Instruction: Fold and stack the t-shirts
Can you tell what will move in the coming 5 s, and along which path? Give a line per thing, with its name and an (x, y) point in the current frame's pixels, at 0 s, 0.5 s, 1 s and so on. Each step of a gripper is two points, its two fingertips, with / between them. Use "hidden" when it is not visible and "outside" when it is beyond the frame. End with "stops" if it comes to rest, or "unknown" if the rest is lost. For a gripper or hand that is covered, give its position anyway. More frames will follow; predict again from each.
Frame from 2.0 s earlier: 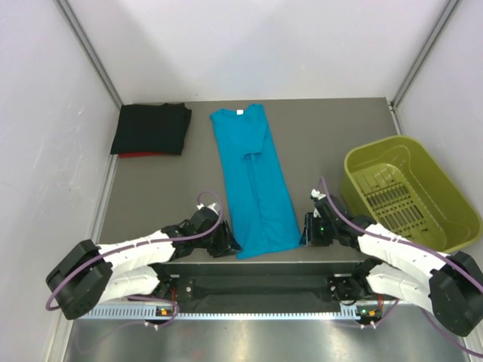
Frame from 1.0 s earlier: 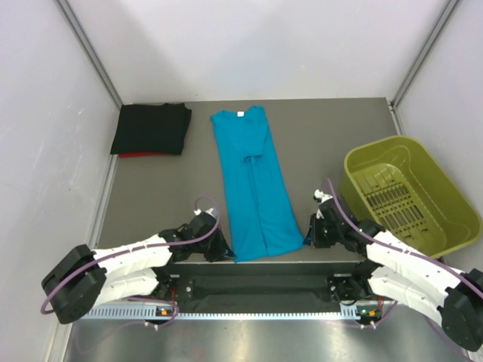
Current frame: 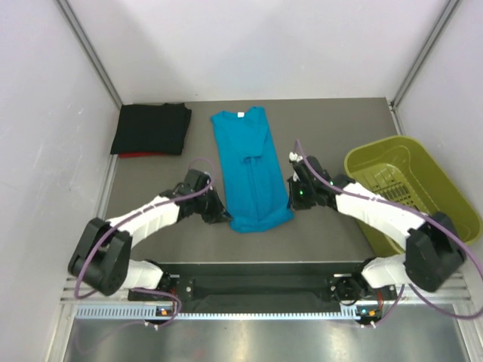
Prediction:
teal t-shirt: (251, 170) (250, 161) (249, 156) stops
robot's left gripper: (232, 219)/(232, 219) (230, 178)/(230, 178) (225, 167)/(225, 167) (223, 158)/(223, 158) (220, 160)/(220, 159) (221, 155)/(223, 153) (229, 167)/(231, 166) (216, 158)/(218, 157) (216, 157)/(221, 155) (218, 160)/(223, 157) (218, 155)/(222, 154)
robot's right gripper: (289, 206)/(289, 206) (278, 160)/(278, 160) (276, 150)/(276, 150) (277, 144)/(277, 144) (275, 147)/(277, 146) (277, 145)/(281, 144) (271, 148)/(273, 148) (266, 144)/(268, 144) (271, 142)/(276, 141) (269, 144)/(273, 143) (270, 145)/(272, 145)

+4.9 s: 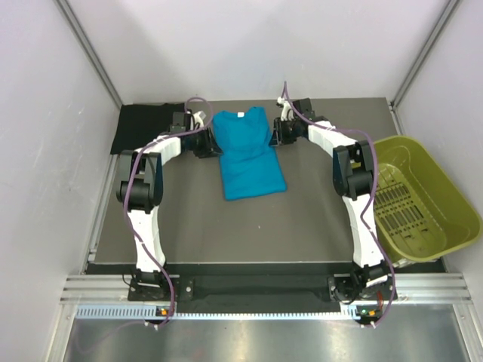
teal t-shirt: (248, 154) (248, 154) (248, 153) (248, 152) (248, 152) (248, 152) (249, 153) (252, 156) (254, 159) (257, 162) (259, 167)
robot's left gripper: (218, 155)/(222, 153) (220, 156)/(221, 156) (216, 155)/(216, 155) (216, 152)/(220, 149) (213, 153)/(220, 150) (220, 194)/(227, 190) (223, 196)/(224, 195) (217, 196)/(224, 192) (224, 203)/(231, 199) (226, 204)/(226, 204) (225, 213)/(231, 211)
robot's right gripper: (270, 145)/(273, 145) (270, 145)/(270, 145) (274, 143)/(274, 143) (273, 142)/(275, 142) (277, 145)/(286, 146) (277, 181)/(286, 181) (281, 186)/(285, 185) (287, 195)/(287, 195) (288, 198)/(288, 198) (289, 205)/(289, 205) (292, 217)/(294, 217)

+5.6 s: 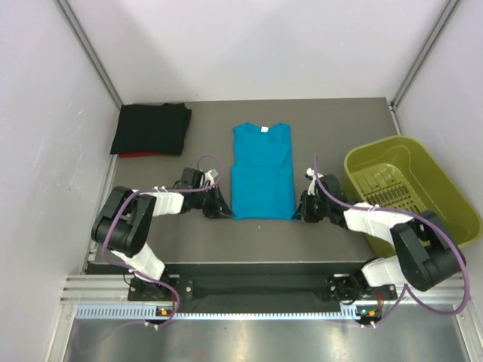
teal t-shirt: (263, 173) (265, 184) (268, 190) (269, 181) (270, 172) (270, 166) (270, 160) (269, 156) (268, 152) stops
robot's left gripper: (234, 216)/(234, 216) (233, 228)/(233, 228) (234, 227)/(234, 227) (236, 211)/(236, 211) (239, 178)/(239, 178) (241, 146)/(241, 146) (245, 136)/(245, 136) (246, 127)/(246, 127) (242, 122)/(246, 119) (230, 138)/(236, 135) (231, 163)/(238, 161)
robot's right gripper: (294, 218)/(294, 218) (297, 233)/(297, 233) (301, 236)/(301, 236) (303, 225)/(303, 225) (306, 192)/(306, 192) (304, 158)/(304, 158) (300, 147)/(300, 147) (300, 138)/(300, 138) (301, 134)/(305, 135) (296, 140)/(307, 142) (293, 172)/(304, 174)

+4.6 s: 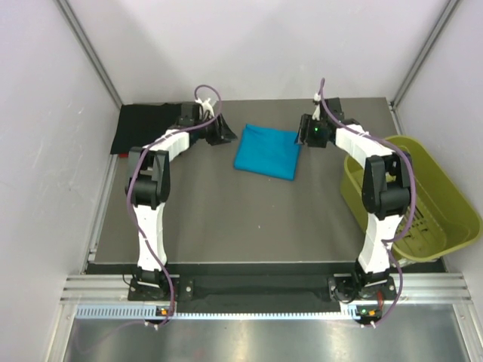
teal t-shirt: (268, 152) (268, 152) (268, 152) (268, 152) (268, 152) (265, 156) (258, 167) (255, 176) stops
robot's left gripper: (231, 141)/(238, 138) (230, 164)/(238, 162) (235, 173)/(235, 173) (233, 164)/(239, 162) (237, 163)/(242, 162) (240, 166)/(240, 166) (228, 195)/(230, 195) (223, 157)/(228, 157) (234, 165)/(237, 165) (234, 156)/(237, 155) (230, 145)/(233, 144)
robot's right gripper: (295, 144)/(306, 145) (293, 174)/(303, 176) (293, 179)/(296, 180) (289, 177)/(296, 178) (289, 176)/(294, 178) (291, 178)/(291, 178) (288, 200)/(289, 200) (284, 172)/(290, 171) (278, 162)/(280, 162) (282, 158)/(284, 158) (286, 157)/(287, 157)

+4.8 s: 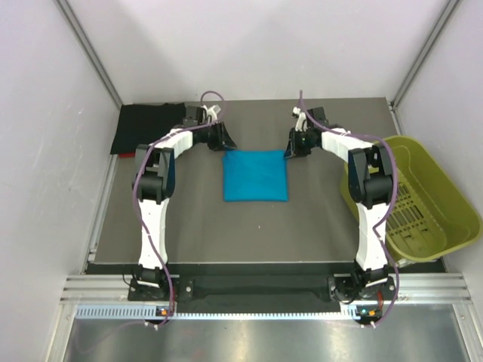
robot's left gripper: (233, 148)/(236, 147) (228, 142)/(231, 141) (234, 155)/(237, 154) (229, 154)/(233, 153) (226, 153)/(230, 151) (218, 158)/(223, 155) (221, 179)/(226, 176) (225, 178)/(225, 178) (219, 171)/(233, 161) (209, 160)/(226, 152) (213, 133)/(221, 128)
robot's right gripper: (285, 157)/(286, 157) (286, 150)/(289, 150) (281, 148)/(289, 147) (285, 152)/(285, 152) (286, 149)/(288, 149) (280, 151)/(287, 151) (281, 150)/(283, 151) (284, 153)/(284, 153) stops

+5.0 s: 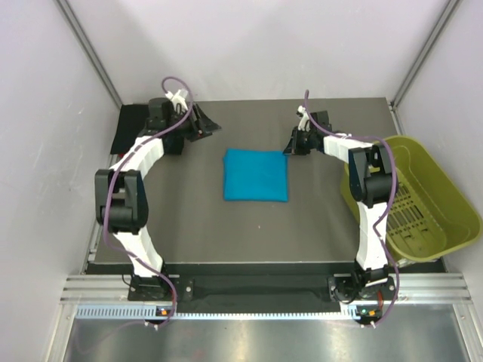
teal t-shirt: (255, 176) (255, 176) (255, 176) (255, 176) (254, 172) (241, 165) (218, 152) (194, 138) (171, 126) (165, 115) (165, 114)
robot's left gripper: (213, 133)/(221, 128) (218, 167)/(230, 161) (227, 168)/(238, 164) (232, 167)/(234, 166) (232, 156)/(232, 156) (220, 149)/(220, 149) (195, 135)/(195, 135) (172, 107)/(172, 107) (159, 103)/(159, 103) (158, 94)/(158, 94) (160, 95)/(160, 95)
robot's right gripper: (284, 153)/(284, 153) (285, 154)/(285, 154) (285, 154)/(285, 154) (285, 153)/(285, 153) (280, 143)/(292, 145) (283, 143)/(301, 145) (285, 148)/(303, 150) stops

